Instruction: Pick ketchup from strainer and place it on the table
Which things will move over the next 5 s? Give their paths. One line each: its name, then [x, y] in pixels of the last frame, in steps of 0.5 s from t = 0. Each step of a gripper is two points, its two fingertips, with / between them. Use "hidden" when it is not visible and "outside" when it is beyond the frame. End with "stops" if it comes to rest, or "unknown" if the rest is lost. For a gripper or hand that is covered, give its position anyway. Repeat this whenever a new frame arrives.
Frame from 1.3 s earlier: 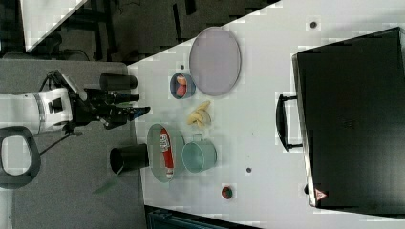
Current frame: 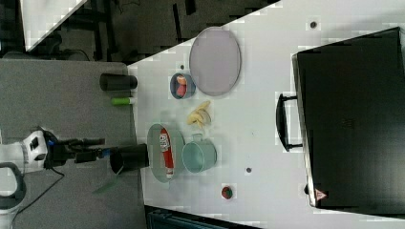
red ketchup bottle: [166, 152] [166, 152] [166, 152] [167, 152] [167, 152] [167, 152] [158, 152] [151, 148] [154, 135] [157, 122] [170, 117]
black robot gripper: [113, 151]/[104, 142] [120, 163]/[113, 158] [140, 161]/[134, 161] [159, 154]/[154, 155] [165, 153]/[160, 154] [171, 151]/[167, 152] [164, 153]/[159, 153] [159, 150]/[153, 151] [162, 137]/[157, 138] [166, 124]/[161, 125] [180, 119]/[175, 120]

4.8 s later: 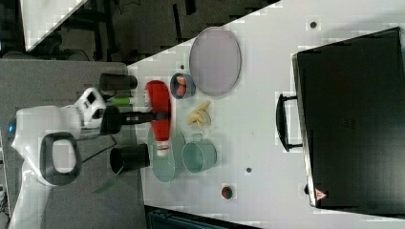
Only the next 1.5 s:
red ketchup bottle: [158, 114] [189, 122] [219, 129] [238, 135]
black robot gripper: [168, 116]/[163, 117] [199, 124]/[193, 125] [229, 132]/[223, 132] [241, 136]/[232, 135]

